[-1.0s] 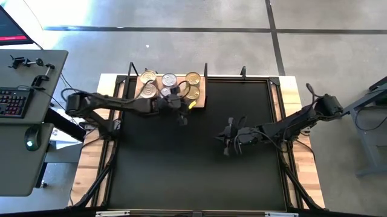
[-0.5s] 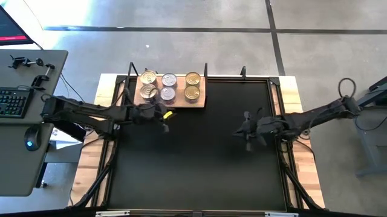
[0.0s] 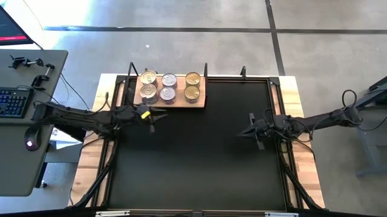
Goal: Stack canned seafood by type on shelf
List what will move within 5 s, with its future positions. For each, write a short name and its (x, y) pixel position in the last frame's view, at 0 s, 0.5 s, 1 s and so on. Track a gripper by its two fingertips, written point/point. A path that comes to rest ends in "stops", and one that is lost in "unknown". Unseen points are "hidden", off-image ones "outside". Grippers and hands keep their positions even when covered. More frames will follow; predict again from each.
left gripper: (167, 110)/(168, 115) (156, 110)/(157, 115) (148, 110)/(149, 115) (150, 113)/(151, 118) (152, 116)/(152, 121) stops
right gripper: (236, 134)/(236, 136) (238, 133)/(238, 134) (239, 133)/(239, 134) (240, 134)/(240, 135) (240, 135)/(240, 136) (240, 131)/(240, 133) (240, 128)/(240, 129) (244, 132)/(244, 133) (245, 127)/(245, 128) stops

